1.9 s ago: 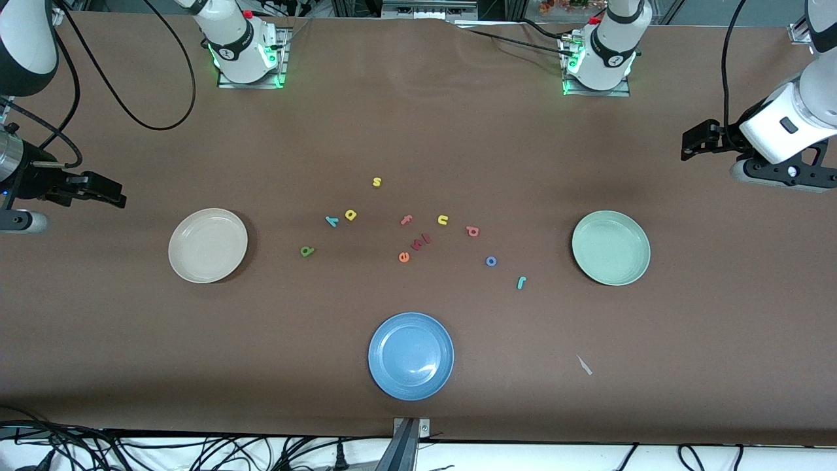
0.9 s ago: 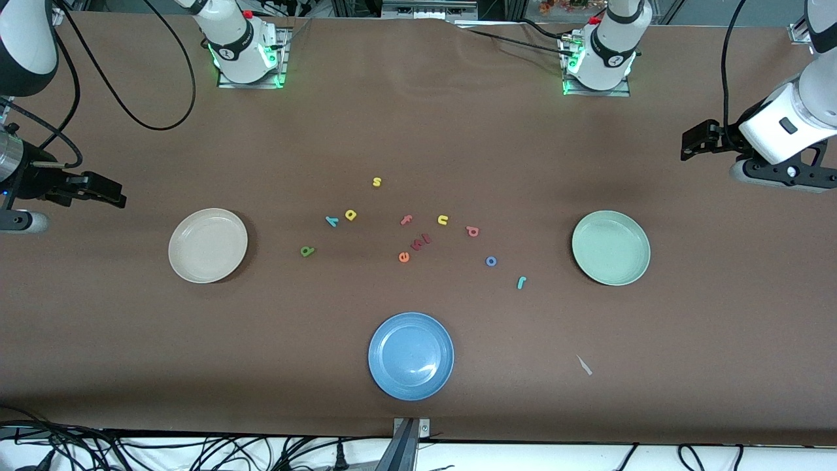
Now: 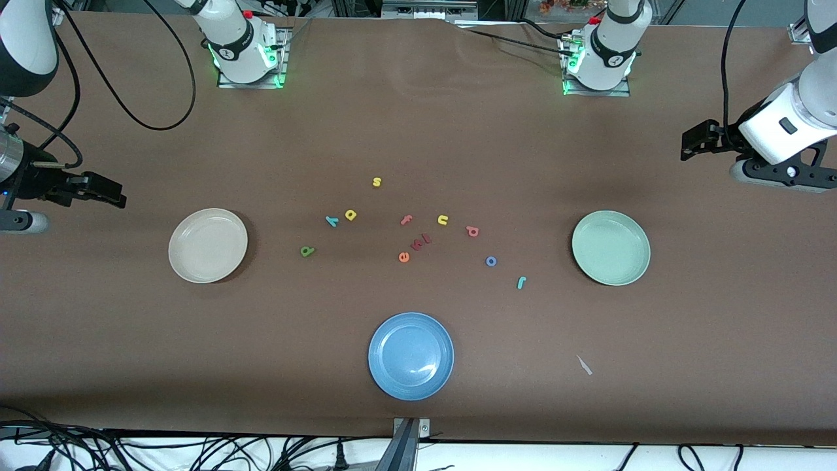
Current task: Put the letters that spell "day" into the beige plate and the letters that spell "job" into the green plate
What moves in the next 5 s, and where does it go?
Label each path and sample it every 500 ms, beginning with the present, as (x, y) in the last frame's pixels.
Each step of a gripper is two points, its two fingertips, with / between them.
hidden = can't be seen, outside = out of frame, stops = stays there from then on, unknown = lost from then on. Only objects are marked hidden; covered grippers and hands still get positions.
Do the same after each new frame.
robot's left gripper: (683, 156)/(733, 163) (682, 156)/(733, 163) (682, 156)/(733, 163) (676, 155)/(725, 163) (659, 158)/(706, 165) (591, 180)/(637, 180) (549, 199)/(591, 199) (530, 224)/(568, 223) (520, 250)/(556, 255) (506, 264)/(536, 271) (509, 276)/(521, 280)
robot's right gripper: (74, 202)/(123, 203) (74, 202)/(123, 203) (74, 202)/(123, 203) (74, 202)/(123, 203) (79, 202)/(128, 203) (138, 217)/(184, 213) (217, 237)/(256, 235) (268, 242)/(300, 258) (287, 246)/(313, 268) (291, 243)/(314, 266) (301, 239)/(323, 259)

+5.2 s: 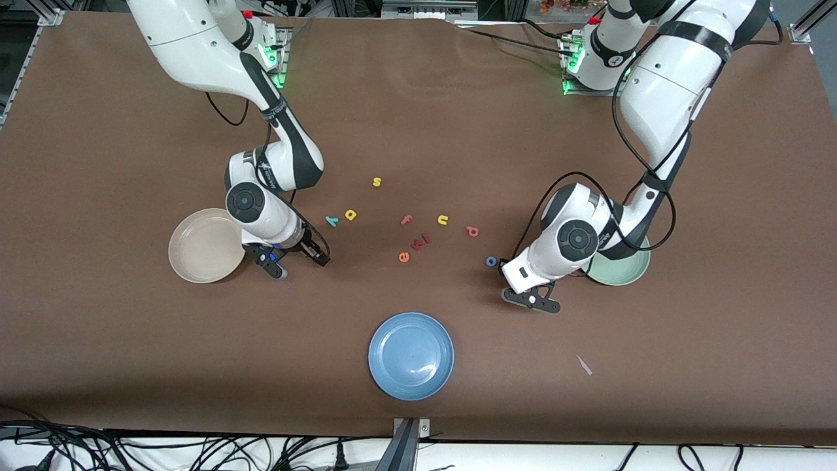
robot's left gripper: (508, 277)/(520, 281) (511, 280)/(523, 284) (514, 281)/(526, 285) (516, 280)/(526, 285) (519, 284)/(523, 286) (556, 261)/(561, 262) (588, 239)/(592, 241) (602, 234)/(606, 236) (600, 226)/(619, 235) (579, 220)/(613, 236) (533, 234)/(570, 243)
robot's right gripper: (303, 240)/(323, 259) (299, 242)/(319, 260) (302, 244)/(316, 257) (305, 248)/(312, 254) (305, 248)/(312, 254) (286, 249)/(294, 253) (215, 240)/(225, 241) (197, 242)/(212, 239) (211, 238)/(244, 226) (253, 240)/(283, 220) (285, 238)/(312, 216)

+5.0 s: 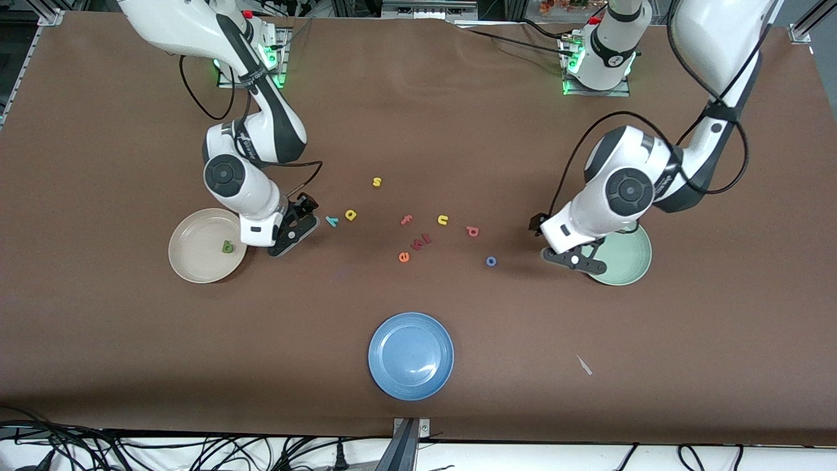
robot's left gripper: (536, 233)/(572, 242) (496, 247)/(520, 251) (488, 258)/(511, 262) (480, 257)/(502, 260) (488, 261)/(497, 262) (492, 262)/(501, 262) (527, 253)/(537, 254) (569, 251)/(578, 253) (585, 244)/(594, 247) stops
robot's right gripper: (284, 238)/(311, 216) (304, 233)/(328, 208) (309, 236)/(331, 211) (318, 232)/(336, 211) (321, 230)/(335, 214) (327, 226)/(332, 220) (328, 225)/(331, 221) (275, 228)/(279, 224) (215, 233)/(220, 231) (217, 240)/(246, 231) (278, 223)/(313, 221)

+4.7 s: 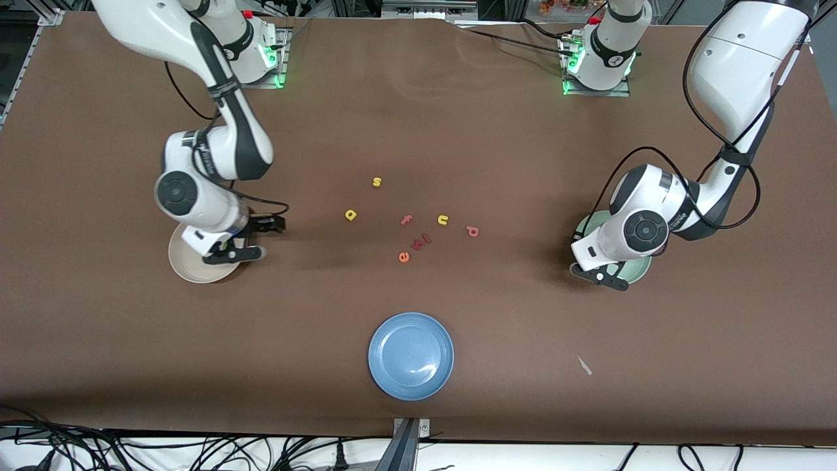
robot's left gripper: (585, 247)/(594, 250) (582, 244)/(603, 251) (572, 233)/(607, 244) (536, 226)/(572, 229) (503, 223)/(536, 211) (475, 233)/(498, 210) (471, 242)/(482, 218) (466, 239)/(473, 221) stops
robot's right gripper: (242, 234)/(277, 230) (295, 220)/(329, 219) (331, 216)/(363, 222) (335, 216)/(364, 222) (342, 216)/(363, 221) (347, 219)/(356, 221) (348, 220)/(358, 222) (306, 230)/(316, 231) (231, 238)/(242, 237) (205, 233)/(224, 232) (211, 232)/(247, 227)

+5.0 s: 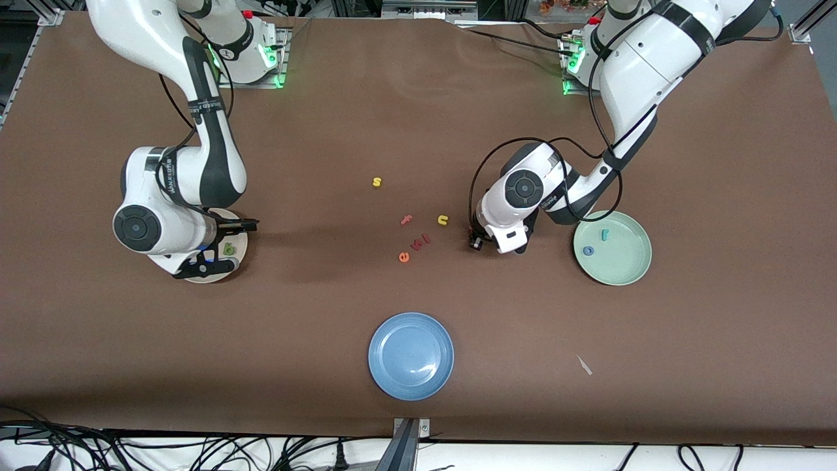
robot's left gripper: (472, 235)/(475, 227) (486, 234)/(491, 226) (513, 235)/(519, 227) (543, 236)/(551, 229) (582, 236)/(591, 232) (618, 238)/(628, 238) (612, 246)/(620, 247) (609, 249)/(626, 251) (609, 238)/(644, 243) (628, 218)/(672, 226) (638, 203)/(687, 214)
robot's right gripper: (212, 232)/(249, 227) (223, 222)/(261, 219) (223, 221)/(262, 218) (186, 223)/(228, 218) (127, 197)/(175, 193) (97, 190)/(146, 187) (69, 184)/(120, 184) stops

